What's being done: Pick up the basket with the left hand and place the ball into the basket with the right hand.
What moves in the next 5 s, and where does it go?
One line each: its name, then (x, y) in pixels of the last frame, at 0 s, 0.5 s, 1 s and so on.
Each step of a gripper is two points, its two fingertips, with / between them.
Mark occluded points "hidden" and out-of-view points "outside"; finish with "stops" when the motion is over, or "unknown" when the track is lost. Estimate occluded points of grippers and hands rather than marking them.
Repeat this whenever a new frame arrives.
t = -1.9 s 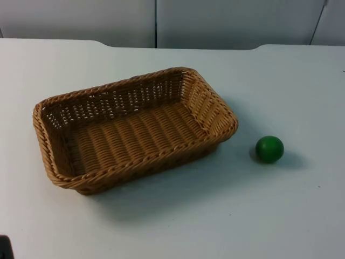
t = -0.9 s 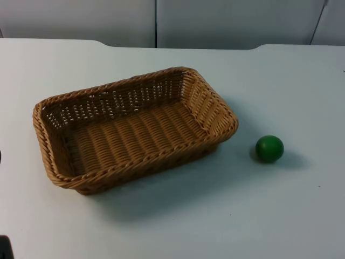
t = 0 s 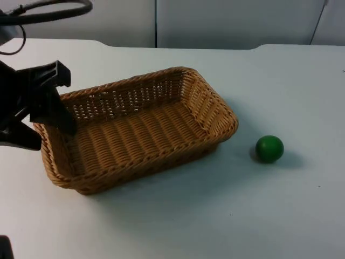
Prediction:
brown wicker basket: (135, 130) (135, 130) (135, 130) (135, 130) (136, 136) (137, 145) (136, 139) (134, 133) (139, 123) (139, 112) (133, 98)
robot's left gripper: (42, 140)/(69, 129) (34, 133)/(66, 123) (19, 140)/(52, 132) (23, 155)/(55, 147) (42, 142)/(60, 138) (49, 143)/(56, 141) (53, 143)/(60, 140) (51, 110)/(58, 107) (47, 112)/(54, 109) (55, 109)/(61, 105) (37, 89)/(44, 85)

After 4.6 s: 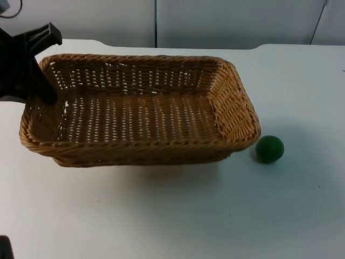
brown wicker basket: (139, 110) (132, 96) (131, 95) (130, 95) (130, 94) (130, 94) (129, 94) (129, 93) (128, 92) (124, 87) (123, 86)
robot's left gripper: (49, 103)/(55, 99) (37, 89)/(44, 85) (37, 88)/(43, 84) (36, 88)/(43, 84) (36, 87)/(42, 83) (36, 87)/(42, 83) (36, 86)/(42, 82) (36, 86)/(42, 82) (34, 85)/(41, 81) (31, 80)/(37, 76) (30, 79)/(36, 75)
robot's right gripper: outside outside outside outside outside outside outside (317, 133)/outside (276, 122)/(324, 113) (268, 129)/(315, 122) (251, 137)/(296, 131)

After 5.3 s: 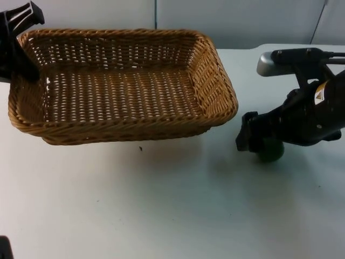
brown wicker basket: (123, 86) (123, 86) (123, 86) (123, 86) (123, 86) (123, 86) (123, 86) (129, 89) (151, 88) (169, 81) (168, 81)
green ball: (270, 149) (270, 149) (268, 149) (266, 148) (284, 124) (315, 85) hidden hidden (169, 28) (161, 58) (154, 72)
robot's left gripper: (30, 79)/(36, 75) (30, 79)/(36, 75) (30, 79)/(36, 75) (30, 79)/(36, 75) (30, 79)/(36, 75) (30, 79)/(36, 75) (30, 79)/(36, 75) (31, 78)/(37, 74) (55, 85)/(61, 81) (66, 78)/(72, 73) (66, 77)/(72, 73)
robot's right gripper: (245, 143)/(288, 136) (243, 153)/(283, 147) (242, 156)/(280, 150) (251, 151)/(273, 148) (250, 152)/(271, 148) (299, 117)/(321, 118) outside outside (153, 45)/(177, 38) (144, 65)/(168, 58) (133, 70)/(164, 60)

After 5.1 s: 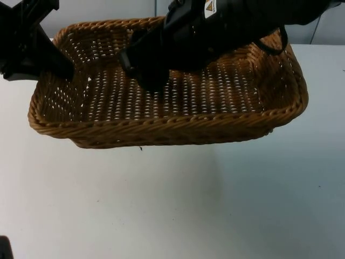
brown wicker basket: (168, 81) (168, 80) (166, 83) (157, 107) (150, 128) (148, 139) stops
green ball: (153, 75) (145, 113) (101, 118) (91, 133) (87, 145) (90, 144) (94, 130) (98, 124) (98, 125) stops
robot's left gripper: (66, 77)/(72, 73) (66, 77)/(72, 73) (66, 78)/(71, 74) (68, 110)/(73, 106) (72, 111)/(78, 108) (63, 130)/(86, 117) (63, 123)/(91, 107) (52, 87)/(69, 81) (8, 19)/(8, 19) outside outside
robot's right gripper: (131, 70)/(165, 60) outside outside outside outside outside outside outside outside outside outside

